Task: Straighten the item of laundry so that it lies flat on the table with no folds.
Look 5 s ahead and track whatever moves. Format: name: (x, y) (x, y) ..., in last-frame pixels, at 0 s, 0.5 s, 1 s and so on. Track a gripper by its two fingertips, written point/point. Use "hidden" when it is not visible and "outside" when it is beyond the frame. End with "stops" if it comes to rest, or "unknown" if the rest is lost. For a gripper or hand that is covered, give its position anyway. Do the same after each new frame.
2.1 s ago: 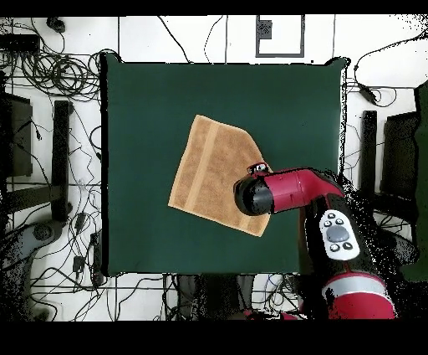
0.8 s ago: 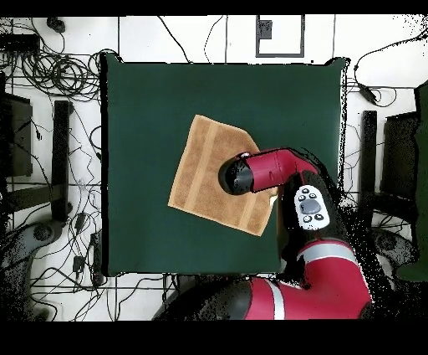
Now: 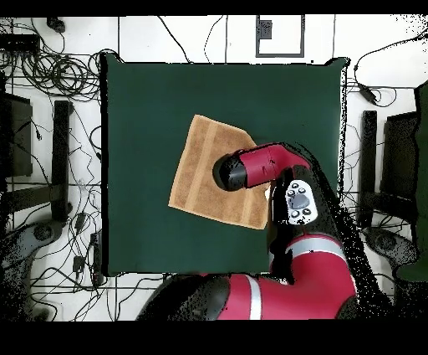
tan towel: (221, 175) (219, 174) (215, 175) (212, 175) (210, 176) (214, 177) (217, 178) (225, 181) (235, 184) (239, 186) (241, 186)
gripper: (253, 164)/(253, 164) (247, 164)/(247, 164) (245, 163)/(245, 164) (234, 169)/(234, 169) (231, 171)/(231, 171) (243, 172)/(243, 172) (243, 174)/(243, 175) (249, 178)/(249, 178) (261, 181)/(261, 181) (267, 182)/(269, 185) (267, 177)/(273, 187)

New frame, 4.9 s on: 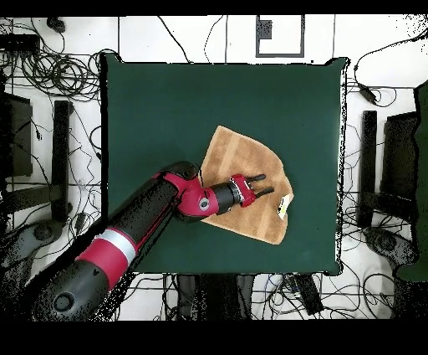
gripper: (267, 178)/(273, 188) (267, 176)/(273, 185) (278, 167)/(284, 178) (308, 154)/(314, 167) (317, 159)/(320, 172) (315, 168)/(315, 180) (314, 168)/(315, 179) (312, 167)/(313, 179) (306, 165)/(307, 176) (296, 161)/(297, 172) (288, 157)/(289, 169)

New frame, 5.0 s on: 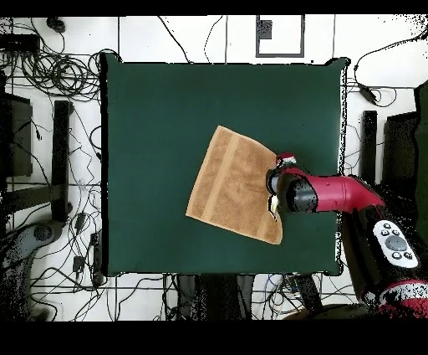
gripper: (286, 156)/(287, 168) (259, 150)/(260, 162) (241, 142)/(243, 154) (224, 142)/(229, 155) (225, 145)/(230, 157) (233, 145)/(237, 157) (246, 144)/(250, 157) (270, 138)/(272, 151) (292, 133)/(295, 145) (295, 135)/(297, 147) (295, 134)/(297, 146)

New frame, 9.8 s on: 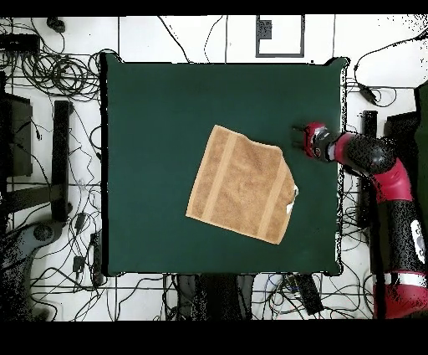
gripper: (296, 128)/(296, 140) (291, 128)/(294, 140) (289, 129)/(294, 140) (288, 129)/(294, 140) (288, 128)/(295, 139) (288, 128)/(294, 139) (288, 128)/(293, 139) (289, 128)/(293, 139) (290, 127)/(293, 139) (290, 127)/(293, 139) (281, 128)/(285, 140)

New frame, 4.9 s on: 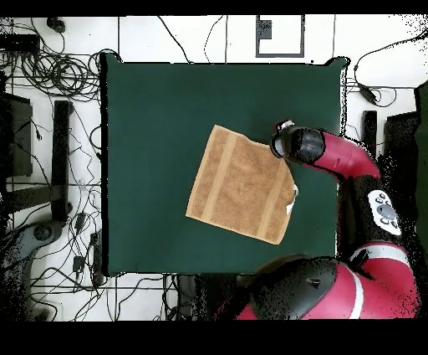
gripper: (286, 128)/(290, 140) (279, 129)/(283, 141) (278, 134)/(280, 146) (283, 132)/(282, 145) (285, 133)/(283, 145) (284, 137)/(281, 145) (290, 138)/(286, 144) (294, 142)/(289, 148) (294, 136)/(290, 142) (292, 133)/(288, 140) (283, 126)/(281, 133)

